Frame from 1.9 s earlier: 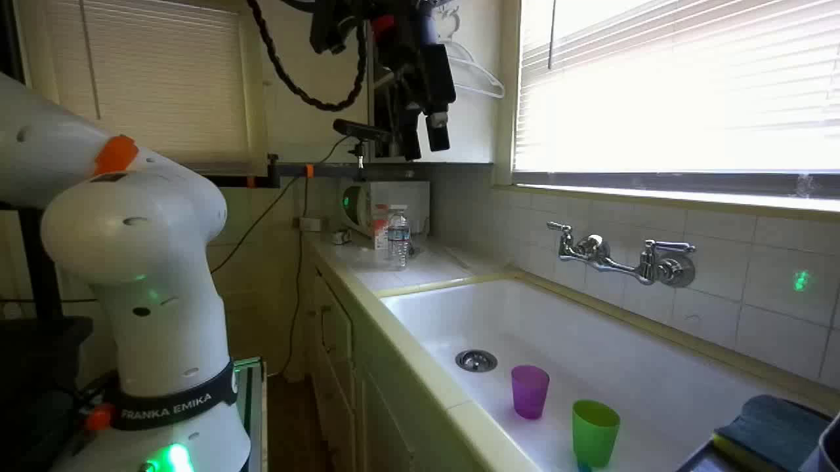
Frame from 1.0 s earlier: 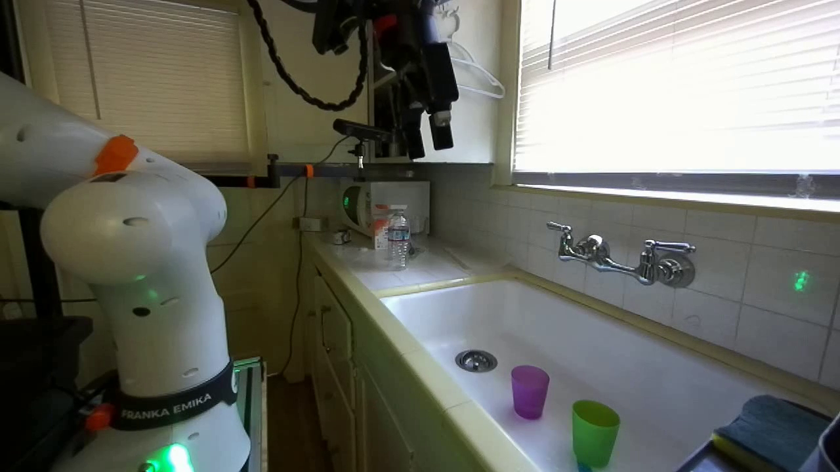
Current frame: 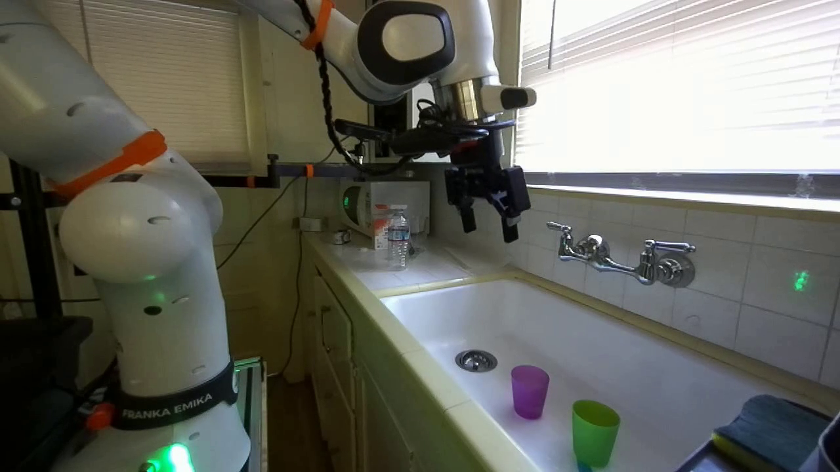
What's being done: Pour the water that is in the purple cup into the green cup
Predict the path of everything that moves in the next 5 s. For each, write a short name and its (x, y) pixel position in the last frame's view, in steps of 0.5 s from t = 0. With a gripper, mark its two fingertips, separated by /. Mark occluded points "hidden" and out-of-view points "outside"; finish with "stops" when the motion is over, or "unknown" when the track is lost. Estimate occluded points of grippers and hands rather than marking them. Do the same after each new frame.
gripper: (511, 241)/(472, 233) (511, 248)/(471, 239) (517, 271)/(477, 259) (520, 314)/(481, 296) (531, 340)/(492, 318) (537, 343)/(498, 321) (553, 364)/(515, 342) (551, 378)/(515, 354) (556, 387)/(521, 364) (559, 395)/(528, 372) (551, 392)/(539, 383)

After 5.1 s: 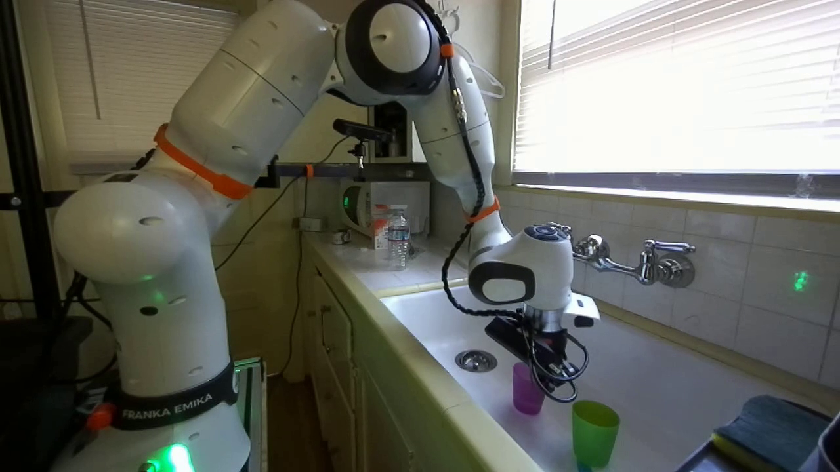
purple plastic cup: (530, 388) (531, 385) (529, 371) (523, 355) (508, 353) (512, 355) (533, 365) (555, 377) (581, 380) (601, 391) (613, 398)
gripper: (549, 391)/(542, 385) (547, 388)/(545, 387) (545, 373)/(543, 372) (538, 356)/(536, 355) (523, 354)/(521, 353) (530, 356)/(528, 355) (549, 358)/(547, 357) (576, 371)/(574, 370) (605, 367)/(601, 367) (624, 375)/(621, 375) (636, 379)/(632, 379)

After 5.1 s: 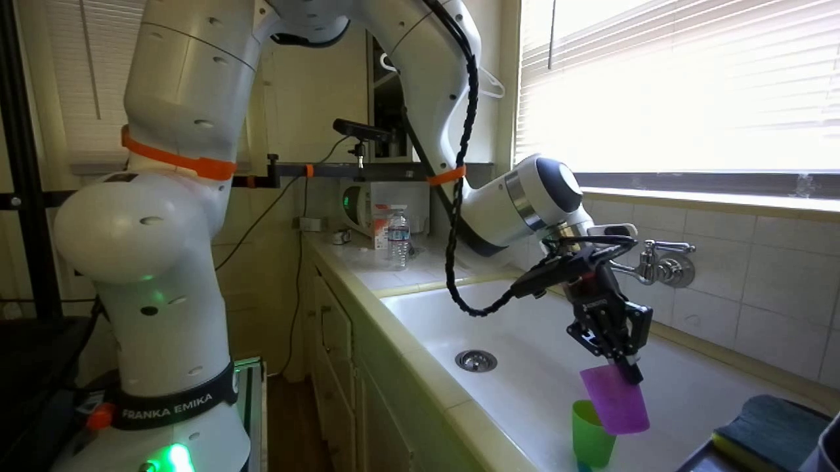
purple plastic cup: (616, 400) (617, 400) (619, 397) (623, 393) (627, 393) (630, 393) (634, 392) (636, 392) (633, 392) (629, 391) (608, 380)
gripper: (637, 381)/(633, 381) (637, 381)/(634, 382) (639, 380)/(636, 380) (642, 371)/(639, 372) (642, 370)/(639, 371) (646, 370)/(643, 371) (649, 369)/(647, 370) (651, 368)/(648, 369) (647, 366)/(645, 368) (643, 365)/(640, 366) (620, 356)/(617, 357)

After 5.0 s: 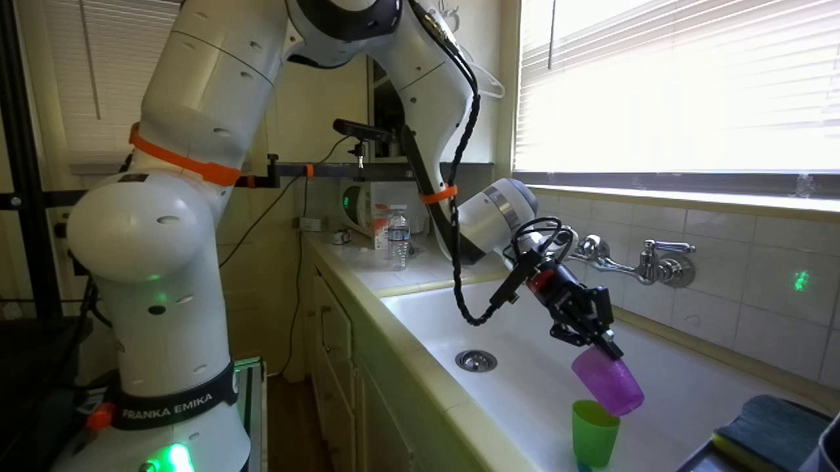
purple plastic cup: (608, 380) (603, 378) (611, 378) (620, 378) (624, 378) (628, 374) (630, 371) (631, 368) (631, 365) stops
gripper: (620, 356)/(617, 357) (612, 352)/(610, 354) (619, 353)/(617, 355) (629, 350)/(627, 352) (632, 350)/(630, 352) (635, 346)/(633, 349) (635, 340)/(633, 343) (636, 338)/(634, 341) (632, 336)/(631, 338) (630, 333)/(628, 336) (629, 329)/(628, 331)

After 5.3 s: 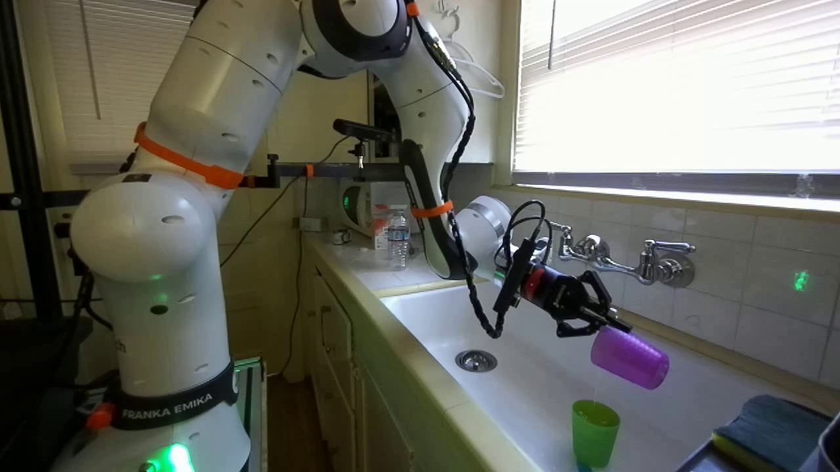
purple plastic cup: (629, 357) (624, 355) (606, 349) (582, 351) (557, 353) (534, 359) (520, 376) (512, 378) (516, 381) (520, 384) (524, 385)
gripper: (630, 328)/(628, 331) (625, 326)/(624, 329) (610, 322)/(608, 324) (588, 321)/(587, 323) (561, 328)/(560, 330) (548, 345)/(545, 345) (534, 367)/(532, 367) (528, 371)/(526, 370) (537, 371)/(534, 371) (538, 376)/(531, 376) (556, 382)/(525, 379)

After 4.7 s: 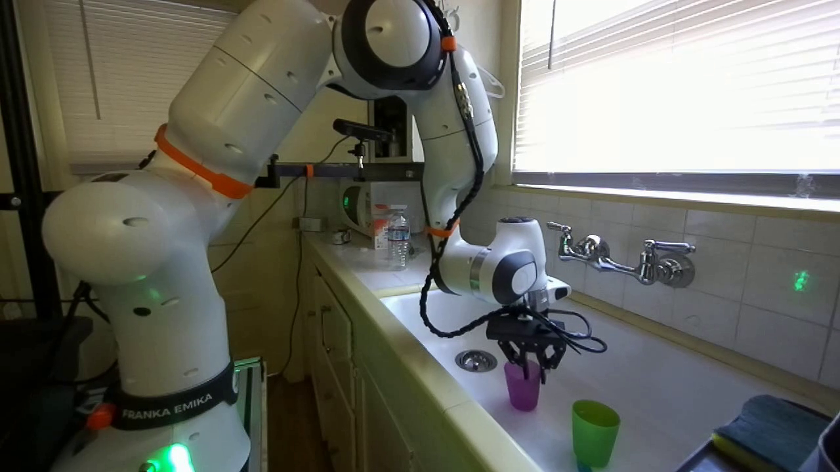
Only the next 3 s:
gripper: (542, 379)/(528, 378) (561, 380)/(523, 376) (566, 370)/(524, 368) (572, 360)/(530, 359) (565, 357)/(524, 352) (562, 359)/(526, 348) (557, 362)/(525, 347)

